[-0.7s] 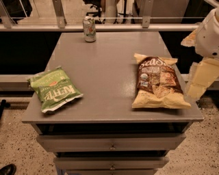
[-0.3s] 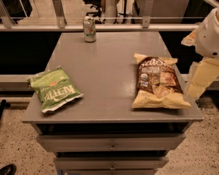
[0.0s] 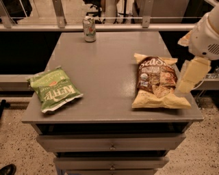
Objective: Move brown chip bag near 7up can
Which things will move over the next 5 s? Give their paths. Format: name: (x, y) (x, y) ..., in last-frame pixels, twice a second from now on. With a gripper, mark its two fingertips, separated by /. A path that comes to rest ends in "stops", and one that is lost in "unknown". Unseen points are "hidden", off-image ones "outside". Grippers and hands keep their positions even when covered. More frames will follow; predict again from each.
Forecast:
brown chip bag: (160, 83) (160, 83) (160, 83) (159, 83) (156, 81) (157, 74) (158, 67) (153, 57) (138, 42) (124, 34) (113, 32)
robot gripper: (179, 94)/(179, 43) (160, 89)/(169, 49) (149, 86)/(162, 55) (143, 83)/(157, 61) (144, 80)/(154, 68) (147, 71)/(156, 62) (150, 63)/(157, 55) (147, 52)/(154, 46) (134, 36)/(140, 30) (121, 28)/(127, 23) (111, 26)/(117, 21)

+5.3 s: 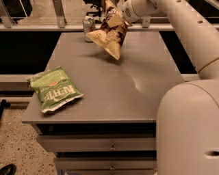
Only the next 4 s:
brown chip bag: (109, 32) (107, 33) (105, 35) (104, 37) (104, 39) stops
robot gripper: (108, 26)/(114, 21) (105, 27)/(111, 22) (103, 30)/(109, 25) (101, 32)/(108, 26) (96, 35)/(106, 24) (94, 34)/(106, 22) (102, 30)/(114, 19) (129, 29)/(138, 17) (158, 32)/(165, 22)

